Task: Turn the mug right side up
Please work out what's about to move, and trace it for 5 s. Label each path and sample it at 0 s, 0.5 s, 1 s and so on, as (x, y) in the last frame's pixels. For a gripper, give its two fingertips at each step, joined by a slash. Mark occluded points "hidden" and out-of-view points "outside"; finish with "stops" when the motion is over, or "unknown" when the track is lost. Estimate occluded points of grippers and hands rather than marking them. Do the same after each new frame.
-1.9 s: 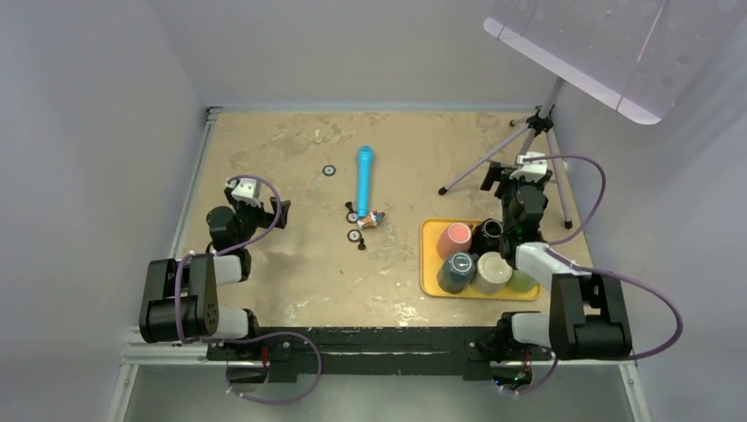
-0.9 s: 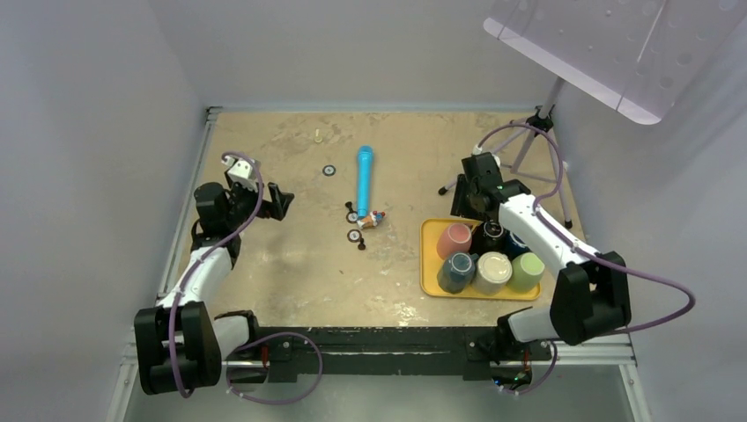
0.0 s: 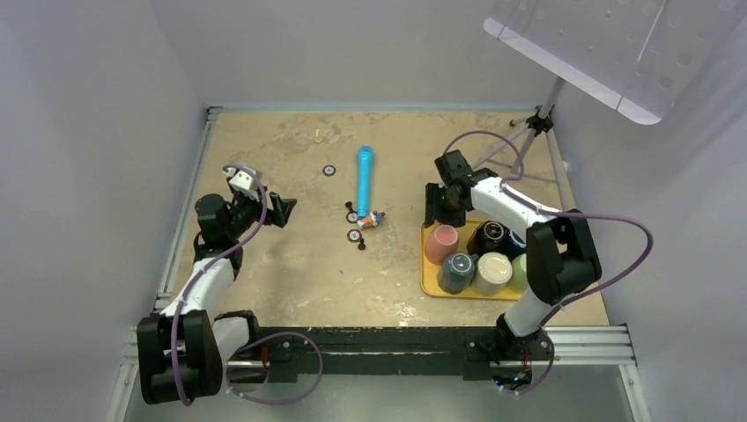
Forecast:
pink mug: (441, 244) (441, 244) (441, 244) (421, 218) (376, 188) (339, 184) (303, 181) (277, 184) (271, 185) stops
robot's left gripper: (267, 188)/(295, 199) (266, 187)/(294, 198) (264, 187)/(292, 197) (285, 184)/(304, 201) (327, 179)/(333, 198) (338, 186)/(338, 196) (319, 181)/(319, 182) (278, 194)/(279, 195) (268, 185)/(278, 197) (267, 171)/(279, 187) (271, 176)/(282, 192)
robot's right gripper: (426, 226)/(443, 227) (432, 227)/(449, 226) (433, 230)/(436, 229) (424, 198)/(427, 197) (379, 168)/(381, 167) (351, 168)/(353, 167) (367, 165)/(399, 158) (427, 206)/(462, 208) (442, 239)/(474, 242) (433, 254)/(455, 254) (423, 232)/(456, 234)

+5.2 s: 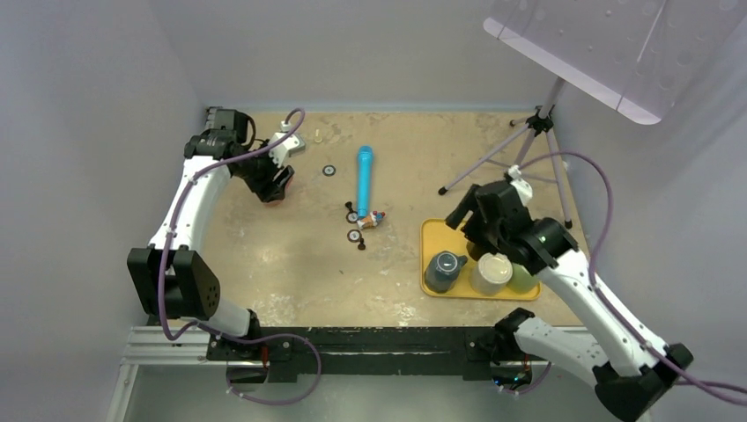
grey mug: (444, 272) (444, 272) (443, 271) (438, 266) (422, 244) (415, 220) (401, 199) (391, 207) (381, 207) (322, 206) (269, 208)
robot's left gripper: (273, 181)/(284, 197) (277, 186)/(288, 201) (276, 187)/(287, 203) (277, 187)/(288, 203) (296, 195)/(303, 213) (326, 197)/(328, 217) (364, 158)/(360, 181) (378, 173)/(366, 202) (376, 207)/(375, 209) (322, 208)/(322, 211) (265, 221)/(266, 223)
robot's right gripper: (449, 219)/(473, 235) (461, 248)/(473, 270) (451, 244)/(463, 264) (449, 255)/(452, 257) (413, 225)/(416, 226) (404, 202)/(407, 201) (387, 187)/(388, 186) (377, 205)/(377, 204) (380, 210)/(381, 207) (396, 178)/(429, 170) (456, 190)/(489, 199)

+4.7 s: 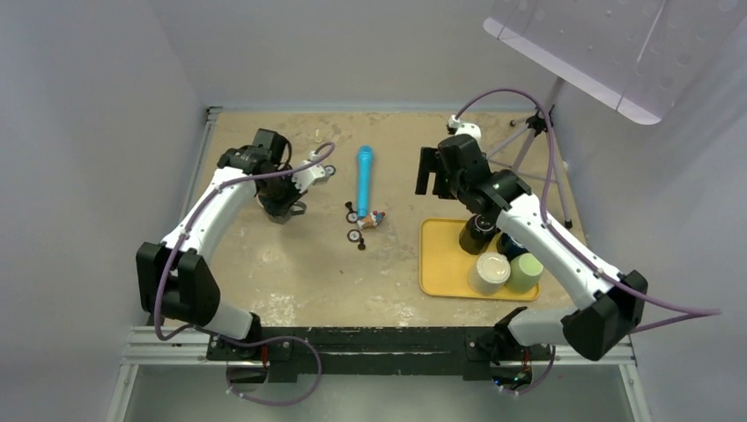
grey mug: (281, 206) (257, 209) stops
black mug: (477, 233) (479, 233) (465, 241) (450, 249) (446, 251) (447, 251) (406, 226) (388, 215) (361, 204) (314, 205) (303, 201)
robot's left gripper: (284, 212)/(285, 214) (262, 215)/(263, 216) (255, 204)/(267, 216) (253, 200)/(267, 214) (254, 199)/(268, 213) (260, 202)/(273, 217) (323, 203)/(329, 226) (363, 211)/(363, 226) (357, 213)/(358, 215) (308, 220)/(309, 222) (299, 205)/(306, 218)
robot's right gripper: (421, 181)/(456, 183) (467, 190)/(499, 201) (459, 209)/(487, 216) (428, 212)/(459, 216) (443, 224)/(468, 232) (442, 230)/(446, 231) (392, 190)/(394, 189) (370, 177)/(373, 176) (366, 172)/(393, 164) (443, 183)/(476, 194) (497, 208)/(526, 226)

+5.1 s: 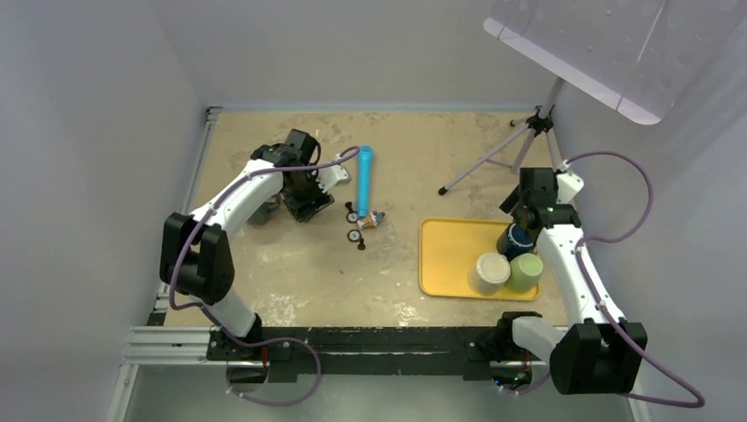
dark blue mug: (516, 240) (507, 239) (464, 231) (463, 233) (462, 233) (445, 211) (392, 208) (373, 209) (294, 226) (257, 247) (257, 247)
cream mug: (490, 273) (482, 273) (449, 271) (446, 271) (442, 272) stops
robot's left gripper: (298, 201)/(308, 220) (297, 195)/(308, 217) (299, 196)/(309, 218) (299, 196)/(309, 218) (300, 196)/(310, 219) (327, 200)/(333, 226) (356, 188)/(356, 215) (363, 221)/(363, 222) (291, 236)/(293, 238) (257, 259)/(258, 261) (254, 250)/(261, 262)
robot's right gripper: (515, 209)/(541, 231) (505, 216)/(527, 232) (453, 207)/(481, 214) (455, 208)/(478, 212) (462, 218)/(464, 218) (446, 180)/(448, 180) (379, 177)/(381, 176) (363, 175)/(366, 173) (407, 170)/(441, 175) (436, 235)/(465, 243) (432, 254)/(437, 255)

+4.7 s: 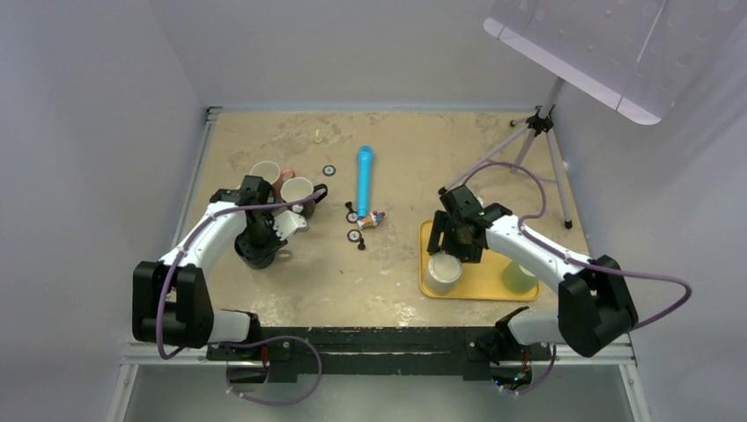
cream mug: (442, 272) (434, 267) (424, 250) (401, 219) (383, 207) (333, 217) (304, 233) stops
light green mug: (521, 274) (519, 275) (518, 275) (518, 275) (518, 275) (519, 274) (519, 274) (513, 271) (503, 271) stops
robot's left gripper: (256, 258)/(259, 265) (254, 247)/(261, 260) (290, 226)/(297, 244) (358, 204)/(359, 224) (372, 211)/(371, 213) (337, 222)/(337, 224) (303, 249)/(304, 251) (300, 244)/(304, 258) stops
robot's right gripper: (432, 252)/(459, 259) (429, 252)/(432, 253) (415, 223)/(417, 222) (398, 177)/(400, 176) (376, 184)/(378, 183) (412, 165)/(441, 171) (505, 223)/(533, 241) (516, 235)/(534, 253) (446, 226)/(467, 233) (456, 237)/(483, 235) (476, 249)/(510, 246)

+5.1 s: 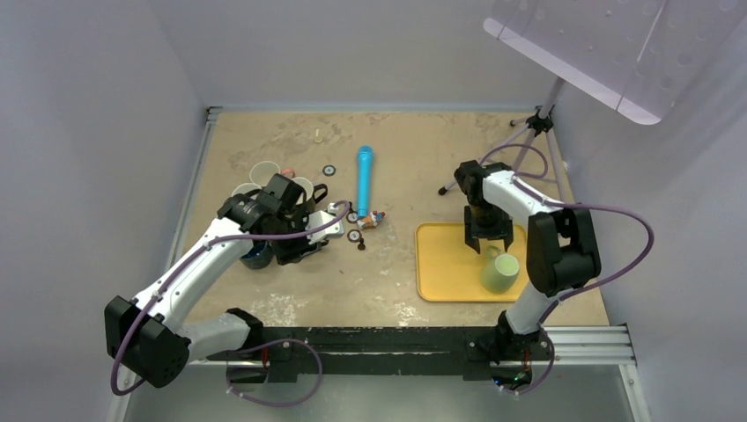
light green mug: (500, 272) (445, 280) (439, 280) (439, 280) hidden (427, 225) (406, 204) (382, 187) (313, 175) (204, 210) (209, 224)
robot's left gripper: (296, 245)/(299, 261) (296, 242)/(300, 257) (296, 242)/(300, 257) (297, 240)/(300, 256) (298, 240)/(302, 256) (304, 242)/(308, 258) (354, 207)/(359, 237) (373, 197)/(374, 204) (312, 185)/(315, 188) (202, 211)/(205, 213) (213, 228)/(215, 229)
robot's right gripper: (482, 251)/(505, 250) (488, 255)/(488, 255) (467, 238)/(482, 237) (437, 288)/(459, 283) (446, 291)/(453, 291) (441, 273)/(443, 273) (404, 226)/(405, 226) (377, 217)/(378, 217) (380, 203)/(403, 204) (392, 215)/(419, 215) (395, 214)/(422, 214)

